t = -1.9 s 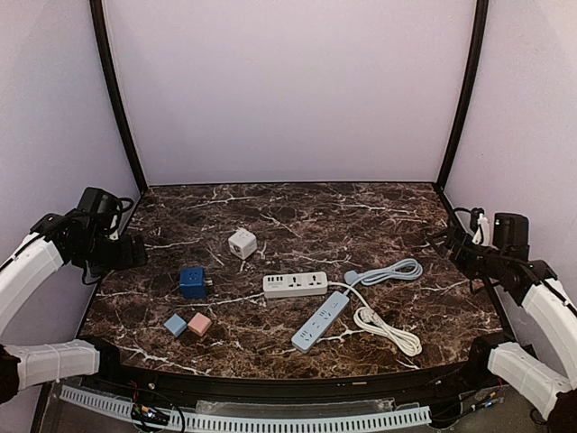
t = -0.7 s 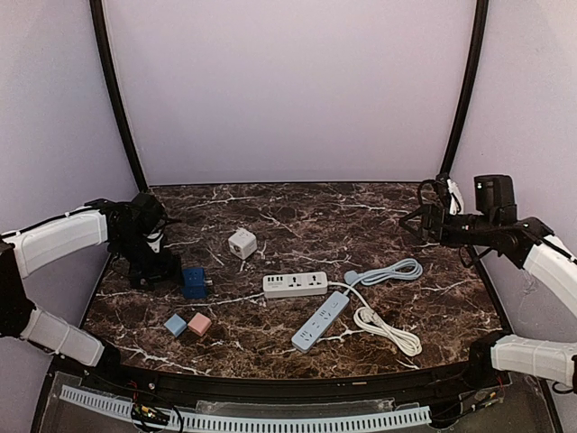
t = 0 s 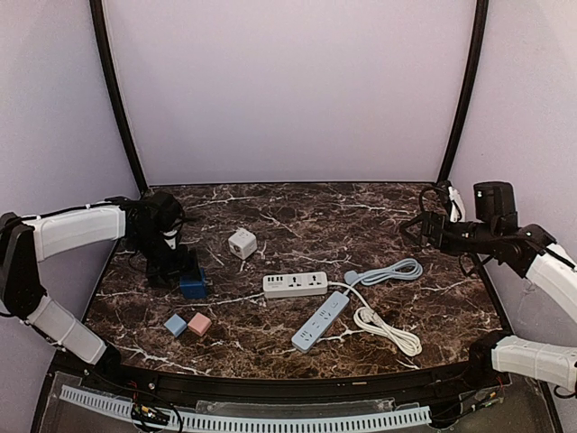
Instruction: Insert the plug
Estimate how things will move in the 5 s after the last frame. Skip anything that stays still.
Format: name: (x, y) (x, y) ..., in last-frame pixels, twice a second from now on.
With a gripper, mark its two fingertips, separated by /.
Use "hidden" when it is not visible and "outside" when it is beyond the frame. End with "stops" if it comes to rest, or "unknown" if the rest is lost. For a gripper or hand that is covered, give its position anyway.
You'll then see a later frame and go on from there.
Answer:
dark blue cube socket adapter: (193, 283) (192, 283) (193, 282) (204, 269) (225, 237) (260, 222) (288, 229) (294, 226) (295, 223) stops
robot's left gripper: (172, 287)/(201, 279) (179, 286)/(204, 280) (183, 285)/(203, 281) (191, 270)/(209, 268) (208, 234)/(224, 236) (247, 219)/(260, 229) (273, 222)/(283, 240) (285, 220)/(294, 241) (285, 218)/(295, 240) (287, 214)/(298, 235) (287, 215)/(298, 236)
robot's right gripper: (400, 229)/(424, 237) (404, 232)/(427, 240) (402, 235)/(426, 243) (402, 233)/(423, 242) (396, 229)/(408, 245) (378, 225)/(389, 243) (322, 218)/(344, 234) (299, 222)/(329, 234) (291, 220)/(322, 229) (290, 222)/(316, 229) (290, 223)/(313, 230)

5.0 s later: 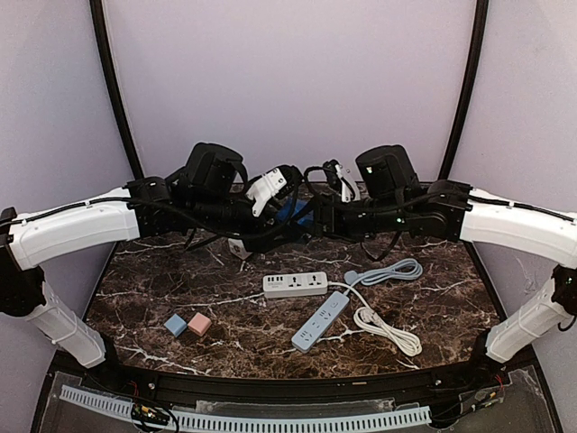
dark blue cube socket adapter: (295, 219) (295, 223) (316, 228) (328, 214) (328, 203) (322, 208) (313, 215) (309, 217) (308, 216) (302, 213) (288, 219)
robot's left gripper: (287, 216)/(298, 236) (284, 215)/(299, 241) (246, 184)/(273, 214) (238, 179)/(270, 182) (266, 198)/(290, 185) (276, 198)/(300, 183) (294, 209)/(321, 195) (300, 220)/(323, 209) (301, 220)/(318, 212) (296, 217)/(312, 210) (280, 216)/(294, 222)
robot's right gripper: (291, 224)/(312, 230) (292, 228)/(311, 232) (315, 232)/(333, 231) (325, 225)/(342, 213) (326, 221)/(342, 200) (319, 228)/(333, 203) (312, 235)/(324, 208) (309, 236)/(321, 209) (308, 234)/(320, 208) (330, 260)/(349, 217) (357, 271)/(380, 241)

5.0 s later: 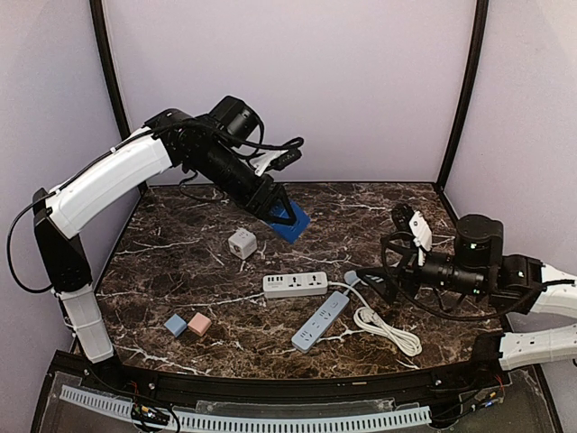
dark blue cube socket adapter: (288, 219) (269, 231) (273, 253) (284, 268) (295, 264) (294, 270) (293, 270) (287, 272) (272, 272) stops
white power strip: (295, 284) (295, 284) (295, 284) (295, 284) (297, 282) (297, 281) (296, 281) (289, 281) (275, 281) stops
robot's left gripper: (279, 216)/(293, 222) (268, 223)/(273, 241) (277, 245)/(274, 265) (287, 262)/(282, 281) (297, 256)/(296, 274) (296, 261)/(294, 280) (295, 261)/(294, 280) (293, 261)/(291, 280) (268, 263)/(267, 282) stops
robot's right gripper: (358, 272)/(380, 242) (353, 285)/(375, 260) (363, 284)/(386, 266) (366, 283)/(392, 268) (367, 283)/(393, 268) (368, 284)/(394, 270) (370, 283)/(395, 269) (370, 284)/(395, 270) (367, 290)/(393, 275) stops

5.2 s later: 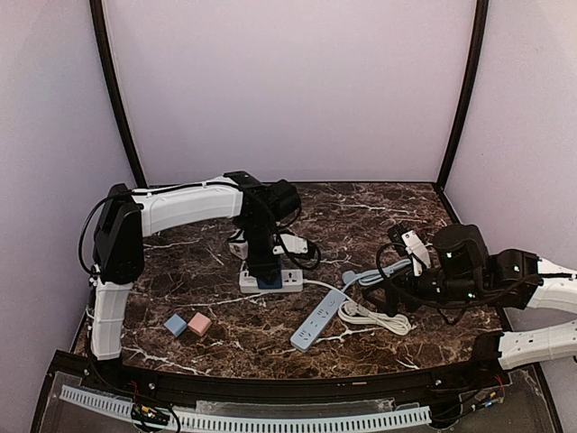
robot's left gripper: (269, 264)/(269, 282) (269, 264)/(270, 283) (270, 265)/(269, 284) (269, 264)/(269, 283) (265, 262)/(266, 291) (257, 252)/(259, 284) (220, 227)/(234, 263) (173, 250)/(206, 270) (149, 285)/(184, 296) (172, 307)/(198, 316) (193, 315)/(215, 325)
robot's right gripper: (364, 293)/(390, 278) (364, 294)/(391, 278) (366, 293)/(392, 277) (368, 291)/(394, 275) (368, 291)/(394, 275) (368, 291)/(395, 275) (357, 288)/(386, 270) (332, 290)/(357, 262) (325, 288)/(348, 258) (328, 284)/(353, 256) (338, 282)/(364, 257)

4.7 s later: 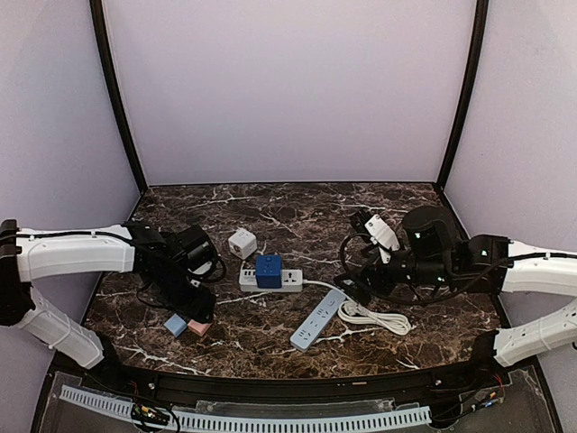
pink plug: (199, 324) (200, 324) (209, 326) (208, 326) (215, 321) (232, 276) (269, 206) (282, 166) (287, 141) (288, 143) (290, 146)
robot's left gripper: (187, 311)/(211, 319) (197, 315)/(218, 325) (194, 312)/(217, 324) (203, 318)/(224, 328) (212, 319)/(223, 325) (227, 272)/(241, 274) (268, 205)/(278, 197) (285, 161)/(289, 146) (287, 147)/(287, 131) (288, 150)/(288, 134) (290, 152)/(290, 136)
robot's right gripper: (335, 280)/(361, 254) (338, 282)/(365, 258) (343, 284)/(370, 261) (342, 287)/(368, 264) (346, 284)/(373, 262) (343, 264)/(372, 248) (337, 204)/(368, 195) (323, 168)/(357, 159) (285, 148)/(318, 137) (277, 149)/(303, 138) (277, 157)/(295, 149)

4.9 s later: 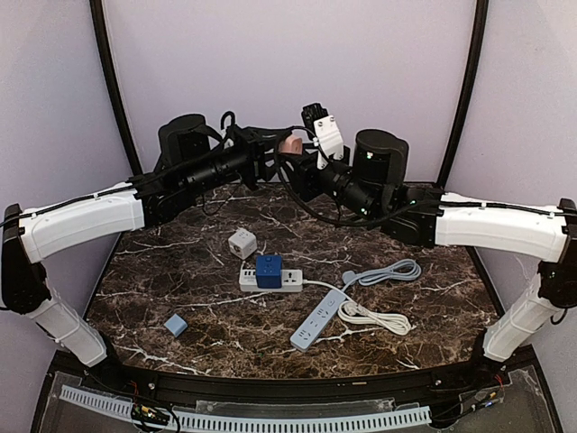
pink plug: (289, 145) (293, 152) (294, 154) (293, 160) (299, 167) (321, 185) (316, 202) (299, 223) (312, 255) (315, 270) (308, 273)
robot's left gripper: (289, 152)/(290, 135) (291, 160)/(292, 144) (292, 163)/(293, 147) (291, 164)/(292, 148) (279, 183)/(283, 147) (235, 208)/(248, 170) (171, 215)/(200, 194) (161, 216)/(197, 209) (168, 211)/(206, 214) (179, 218)/(213, 227) (192, 225)/(221, 236)
robot's right gripper: (278, 157)/(296, 149) (279, 155)/(294, 148) (279, 159)/(297, 151) (284, 156)/(293, 153) (291, 172)/(300, 167) (317, 189)/(324, 182) (313, 202)/(319, 194) (298, 231)/(301, 222) (316, 267)/(317, 257) (319, 279)/(319, 270) (311, 281)/(310, 272)

